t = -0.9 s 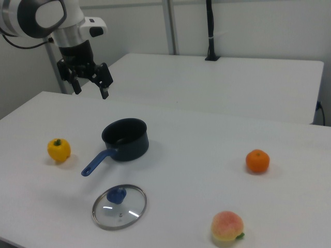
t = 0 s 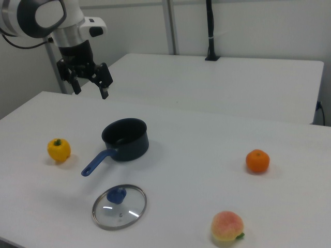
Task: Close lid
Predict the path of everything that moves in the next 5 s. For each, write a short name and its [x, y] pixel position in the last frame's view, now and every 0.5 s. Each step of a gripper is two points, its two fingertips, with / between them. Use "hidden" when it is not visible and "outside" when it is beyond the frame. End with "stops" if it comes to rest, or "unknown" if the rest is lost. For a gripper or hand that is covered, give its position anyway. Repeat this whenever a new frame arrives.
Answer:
glass lid with blue knob: [119, 207] [119, 207] [119, 207] [119, 207] [119, 207] [119, 207] [119, 207] [119, 207] [117, 197] [116, 178] [113, 137]
gripper: [105, 98]/[80, 94] [95, 106]/[70, 102] [82, 133]/[54, 129] [86, 162]/[59, 158] [106, 174]/[80, 170] [127, 185]/[102, 180] [130, 191]/[106, 187] [127, 198]/[110, 196] [126, 199]/[109, 196] [126, 170]/[108, 168] [120, 121]/[103, 118]

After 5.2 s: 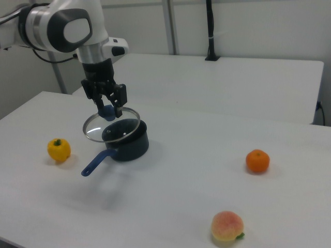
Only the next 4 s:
glass lid with blue knob: [112, 124] [117, 124] [120, 126] [122, 129] stops
gripper: [119, 117]/[103, 113] [122, 118]/[110, 114] [127, 121]/[116, 117] [128, 123]/[117, 118] [128, 125]/[116, 121] [128, 125]/[117, 120] [128, 125]/[116, 120] [128, 108]/[111, 102] [100, 99]/[82, 91]

